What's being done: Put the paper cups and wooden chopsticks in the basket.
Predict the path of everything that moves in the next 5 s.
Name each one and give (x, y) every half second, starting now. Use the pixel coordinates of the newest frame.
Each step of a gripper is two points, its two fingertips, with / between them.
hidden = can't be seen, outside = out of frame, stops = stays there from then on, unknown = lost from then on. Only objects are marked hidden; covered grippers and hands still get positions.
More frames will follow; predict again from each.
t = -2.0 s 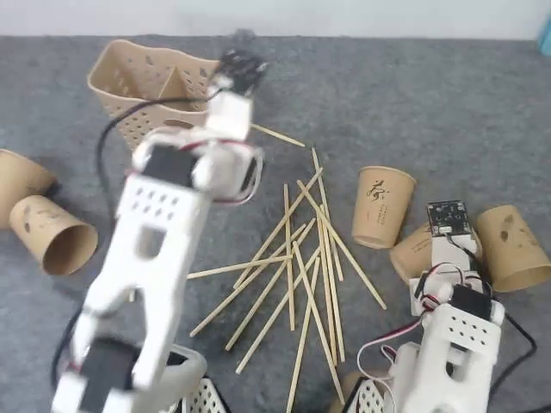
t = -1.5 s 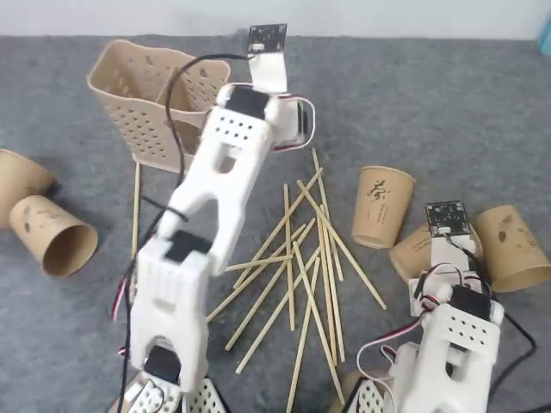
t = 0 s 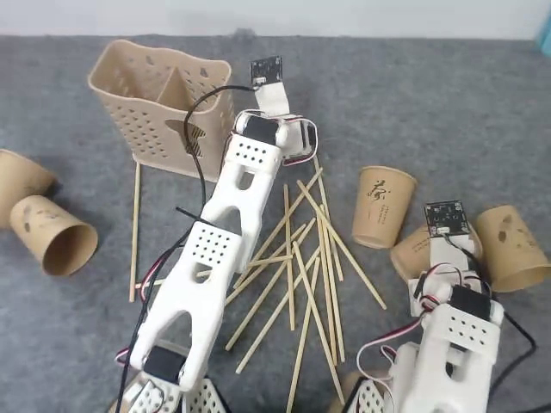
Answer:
wooden chopstick: hidden hidden hidden hidden (316, 145) (315, 147) (314, 148) (312, 149) (308, 153) (299, 162) (289, 170)
wooden chopstick: (278, 228) (278, 228) (278, 228) (278, 228) (278, 228) (278, 228) (277, 228) (276, 228) (273, 231) (268, 239) (267, 243)
left gripper: (271, 140)/(294, 135) (269, 140)/(283, 137) (269, 137)/(278, 136) (275, 132)/(284, 131) (281, 127)/(290, 127) (262, 164)/(282, 167) (261, 179)/(285, 184) (278, 172)/(298, 177) (289, 166)/(305, 170) (294, 161)/(303, 163) (282, 182)/(294, 184)

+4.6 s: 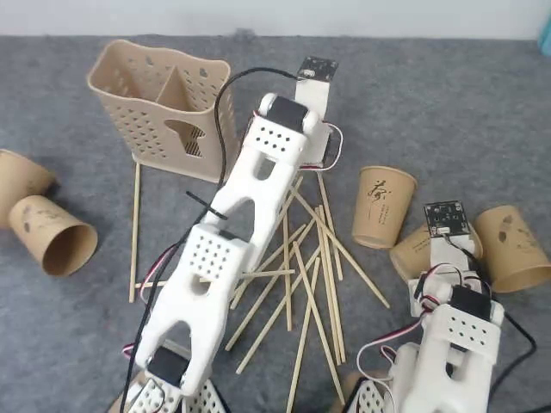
beige perforated basket: (167, 112) (167, 112) (167, 112) (167, 112) (167, 112) (177, 120) (200, 134) (204, 139) (193, 138) (182, 136) (187, 138)
left gripper: (295, 160)/(303, 162) (274, 189)/(287, 192) (238, 225)/(255, 230) (222, 175)/(250, 178) (206, 124)/(246, 127) (218, 108)/(241, 110) (243, 120)/(252, 120) (245, 125)/(254, 125) (235, 124)/(244, 125) (225, 123)/(233, 125) (232, 121)/(241, 121)

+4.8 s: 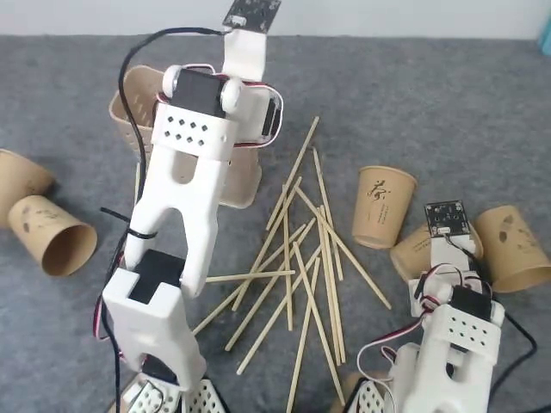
brown paper cup: (53, 235) (53, 235) (53, 235) (53, 235) (53, 235) (53, 235) (53, 235) (53, 235) (53, 235) (53, 235) (73, 225)
left gripper: (232, 123)/(240, 124) (232, 117)/(242, 117) (228, 100)/(248, 99) (201, 96)/(228, 93) (105, 118)/(141, 109) (61, 214)/(88, 208) (53, 261)/(71, 267) (53, 258)/(72, 264) (53, 254)/(74, 262) (53, 251)/(76, 260) (68, 238)/(79, 242)

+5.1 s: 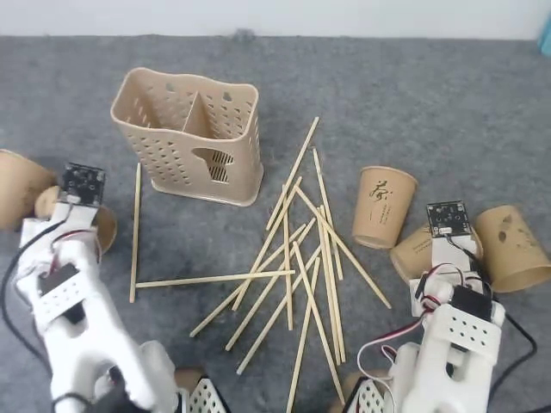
brown paper cup: (77, 223) (83, 182) (156, 115) (207, 86) (222, 94) (218, 115) (217, 123) stops
left gripper: (71, 236)/(79, 238) (68, 196)/(76, 194) (126, 133)/(135, 129) (174, 98)/(183, 94) (168, 90)/(184, 80) (108, 86)/(144, 61) (40, 109)/(89, 88) (20, 156)/(69, 137) (23, 167)/(45, 156) (21, 158)/(34, 151) (34, 155)/(47, 149)

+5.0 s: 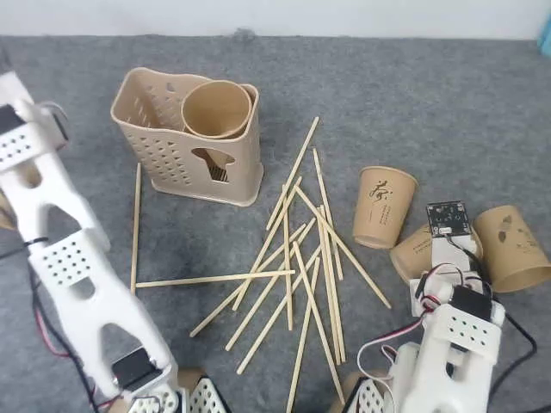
brown paper cup: (19, 189) (2, 181) (4, 182) (4, 189) (2, 196) hidden hidden hidden hidden hidden hidden
left gripper: (34, 155)/(47, 149) (0, 178)/(5, 170) (0, 165)/(3, 158) (3, 160)/(14, 154) (0, 183)/(11, 174) (0, 196)/(9, 179) outside outside outside outside outside

